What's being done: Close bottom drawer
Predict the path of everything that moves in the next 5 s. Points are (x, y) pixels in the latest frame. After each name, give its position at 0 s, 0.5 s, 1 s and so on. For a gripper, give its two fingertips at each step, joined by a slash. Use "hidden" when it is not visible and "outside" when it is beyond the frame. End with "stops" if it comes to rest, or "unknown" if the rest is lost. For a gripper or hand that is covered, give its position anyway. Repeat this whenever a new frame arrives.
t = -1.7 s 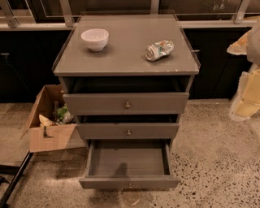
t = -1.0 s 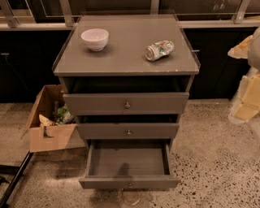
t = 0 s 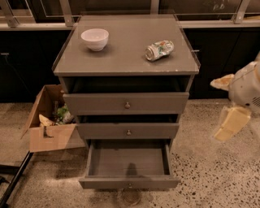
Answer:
robot gripper with yellow fingers: (211, 84)/(218, 139) (200, 93)/(207, 145) (188, 103)/(195, 152) (185, 116)/(187, 140) (184, 125)/(185, 134) (183, 131)/(184, 135) (180, 136)/(180, 139) (176, 141)/(177, 144) (174, 146)/(174, 149) (172, 154)/(172, 157) (166, 164)/(166, 167)

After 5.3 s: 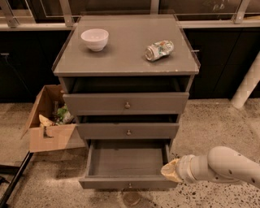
robot gripper with yellow fingers: (161, 170)/(162, 173) (161, 171)/(161, 174) (162, 175)/(162, 178) (160, 183)/(160, 185) (157, 188)/(157, 191) (154, 192)/(155, 195) (155, 192)/(155, 195) (153, 194)/(154, 197) (152, 195)/(152, 198) (151, 196)/(151, 199) (150, 197)/(150, 199)

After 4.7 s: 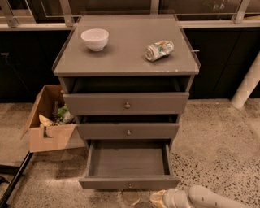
gray drawer with small knob: (130, 164) (130, 164) (130, 168) (130, 172) (130, 172) (130, 172) (130, 172) (130, 169) (130, 167) (130, 165) (130, 161)
robot gripper with yellow fingers: (150, 197)/(151, 199) (149, 197)/(150, 199) (149, 196)/(149, 199) (148, 196)/(149, 199) (149, 197)/(149, 199) (149, 197)/(149, 199) (148, 197)/(148, 199) (147, 194)/(147, 196) (145, 190)/(146, 193) (145, 187)/(145, 190) (143, 183)/(144, 186)

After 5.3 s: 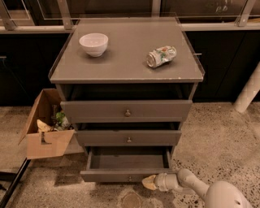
gray drawer with small knob: (130, 159) (130, 155) (130, 151) (130, 150) (130, 149) (130, 147) (130, 145) stops
robot gripper with yellow fingers: (142, 180)/(143, 183) (142, 174)/(143, 176) (144, 168)/(145, 170) (145, 167)/(145, 170) (145, 166)/(146, 168) (147, 163)/(148, 165) (150, 159)/(151, 162) (151, 158)/(152, 160) (153, 158)/(151, 163) (155, 158)/(149, 168) (157, 158)/(148, 173)

